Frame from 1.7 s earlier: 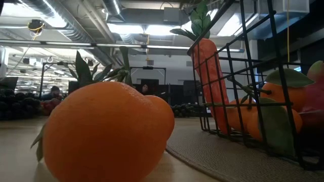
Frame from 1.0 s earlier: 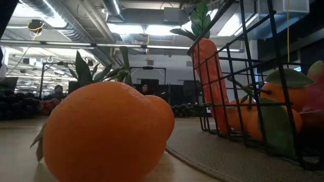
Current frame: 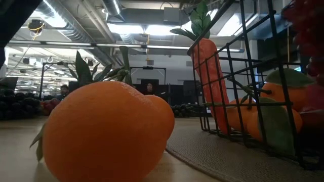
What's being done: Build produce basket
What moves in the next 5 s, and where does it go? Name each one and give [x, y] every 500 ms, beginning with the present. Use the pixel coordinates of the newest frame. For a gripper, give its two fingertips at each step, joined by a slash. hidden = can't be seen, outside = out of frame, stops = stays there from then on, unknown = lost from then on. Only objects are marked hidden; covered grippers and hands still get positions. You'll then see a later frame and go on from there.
red grape bunch: [311, 33] [296, 41] [289, 50] [287, 65] [287, 73] [286, 76] stops
robot's left gripper: outside outside [287, 3]/[287, 3] [285, 24]/[285, 24] [282, 27]/[284, 25] outside outside outside outside outside outside

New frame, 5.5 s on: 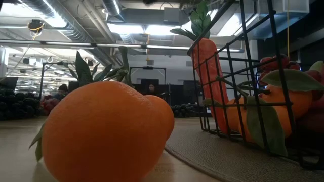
orange cluster with stem: [107, 126] [107, 126] [107, 126] [105, 118] [98, 109] [74, 123] [62, 129] [62, 129] [62, 129] [62, 129] [66, 120]
robot's left gripper: outside [125, 53]/[115, 49] [128, 54]/[119, 50] [120, 65]/[119, 64] [124, 36]/[124, 36] outside outside outside [93, 36]/[77, 25] [89, 62]/[73, 55] [76, 47]/[75, 47]

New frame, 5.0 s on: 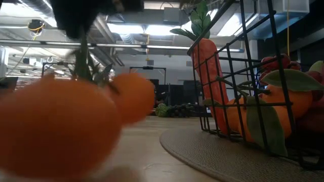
orange cluster with stem: [67, 119] hidden hidden [249, 4] [264, 33] [267, 63] [268, 68] [268, 72] [268, 75] stops
robot's left gripper: [73, 39]/[73, 39] outside outside outside outside [237, 10]/[238, 6] outside outside outside outside [163, 6]/[165, 4]
robot's right gripper: outside outside outside outside outside outside outside outside outside [267, 15]/[278, 23] [306, 67]/outside

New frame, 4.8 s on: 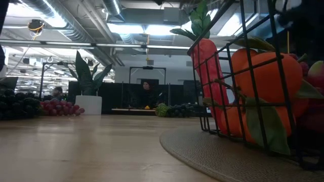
small red-orange fruit cluster: hidden hidden hidden hidden hidden hidden hidden hidden [285, 10] [295, 17] [309, 26]
robot's left gripper: [163, 1]/outside [163, 9]/[164, 7] [163, 10]/[164, 8] [163, 10]/[164, 8] [163, 10]/[164, 8] [163, 10]/[164, 8] [163, 10]/[164, 8] [163, 10]/[164, 8] [165, 9]/[166, 7] [167, 10]/[167, 9] outside
robot's right gripper: [298, 56]/[315, 58] [306, 81]/outside [304, 92]/[323, 89] [299, 99]/[317, 94] [298, 101]/[317, 97] [305, 100]/[310, 98] [304, 99]/[304, 99] [280, 59]/[280, 59] outside outside outside

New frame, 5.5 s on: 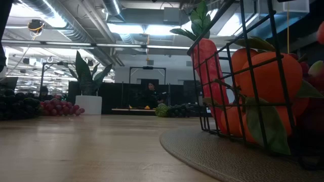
small red-orange fruit cluster: [322, 34] [322, 87] stops
robot's left gripper: outside [165, 1]/outside [133, 27]/[134, 25] [118, 33]/[120, 31] [108, 43]/[109, 42] [79, 57]/[81, 56] [36, 75]/[39, 78] [35, 88]/[37, 91] [23, 94]/[25, 98] stops
robot's right gripper: outside outside outside [248, 1]/[247, 5] [236, 18]/[235, 20] [233, 17]/[232, 19] [230, 15]/[230, 18] [227, 14]/[227, 16] stops

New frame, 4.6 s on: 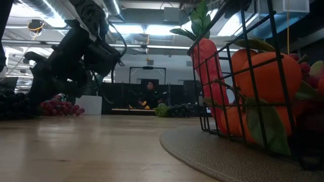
black grape bunch: [15, 105] [15, 105] [25, 104] [40, 103] [72, 86] [99, 67] hidden hidden hidden [264, 8] [269, 17]
robot's left gripper: [24, 96]/[27, 100] [24, 96]/[27, 100] [24, 97]/[26, 99] [30, 97]/[30, 97] [73, 75]/[73, 75] [121, 35]/[121, 35] outside outside outside outside [282, 2]/[282, 2]
robot's right gripper: [227, 14]/[227, 16] [227, 14]/[227, 16] [227, 14]/[227, 16] [227, 14]/[227, 16] [233, 17]/[232, 19] [240, 8]/[240, 11] [242, 6]/[241, 8] stops

